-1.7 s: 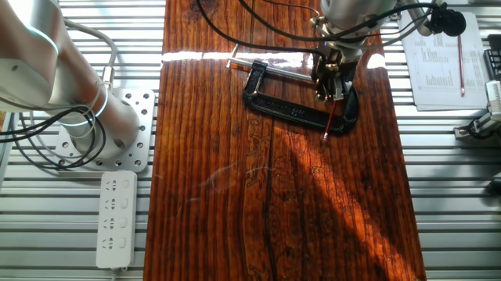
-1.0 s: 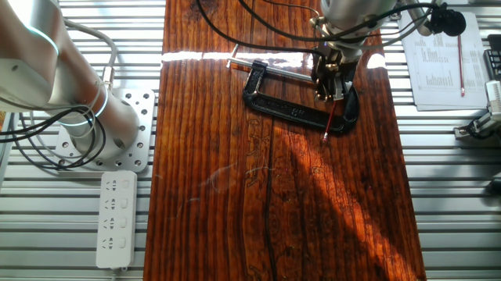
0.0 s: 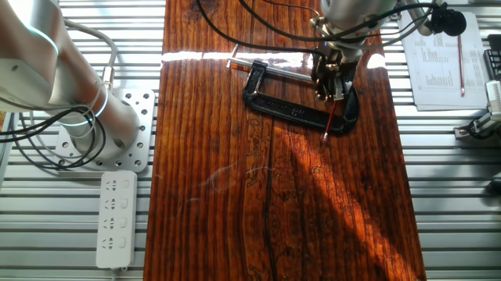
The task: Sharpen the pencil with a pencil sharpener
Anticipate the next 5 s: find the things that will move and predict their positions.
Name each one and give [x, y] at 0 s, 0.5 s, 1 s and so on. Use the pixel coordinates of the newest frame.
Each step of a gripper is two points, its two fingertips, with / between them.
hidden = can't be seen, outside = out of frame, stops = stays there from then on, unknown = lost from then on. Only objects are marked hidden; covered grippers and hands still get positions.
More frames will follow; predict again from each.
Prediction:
gripper: [319, 98]/[319, 98] [319, 98]/[319, 98] [319, 98]/[319, 98] [320, 97]/[320, 97] [320, 97]/[320, 97] [320, 97]/[320, 97] [329, 96]/[329, 96] [348, 86]/[348, 86] [369, 73]/[369, 73] [369, 59]/[369, 59] [358, 61]/[358, 61]

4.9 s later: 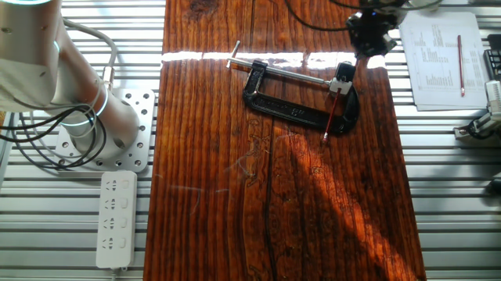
gripper: [358, 60]/[358, 60] [372, 63]/[372, 63] [370, 60]/[370, 60] [364, 59]/[364, 59] [364, 59]/[364, 59] [360, 60]/[360, 60] [359, 51]/[359, 51] [361, 53]/[363, 54] [356, 56]/[363, 60] [350, 55]/[357, 58] [347, 60]/[354, 63]

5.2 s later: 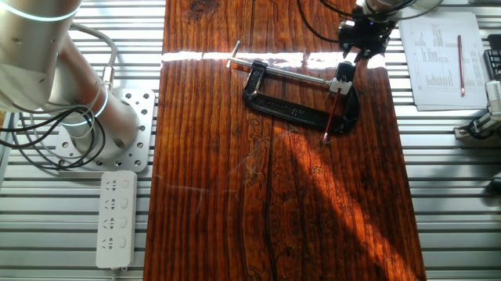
gripper: [346, 60]/[353, 63] [343, 63]/[350, 65] [339, 64]/[346, 67] [337, 65]/[344, 68] [336, 66]/[343, 68] [338, 67]/[341, 68] [340, 67]/[342, 68] [343, 69]/[346, 70] [347, 71]/[349, 72] [350, 71]/[353, 72] [356, 70]/[359, 71]

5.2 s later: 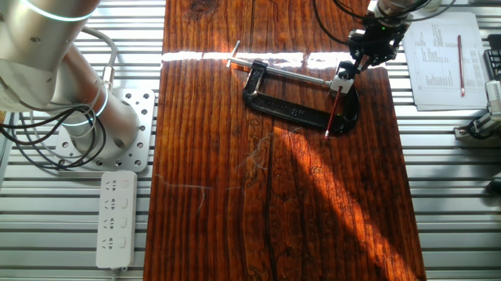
gripper: [358, 70]/[361, 71] [359, 68]/[362, 69] [360, 67]/[363, 68] [360, 66]/[363, 67] [360, 65]/[363, 66] [359, 64]/[362, 65] [356, 60]/[359, 61] [356, 60]/[359, 61] [355, 58]/[358, 59] stops

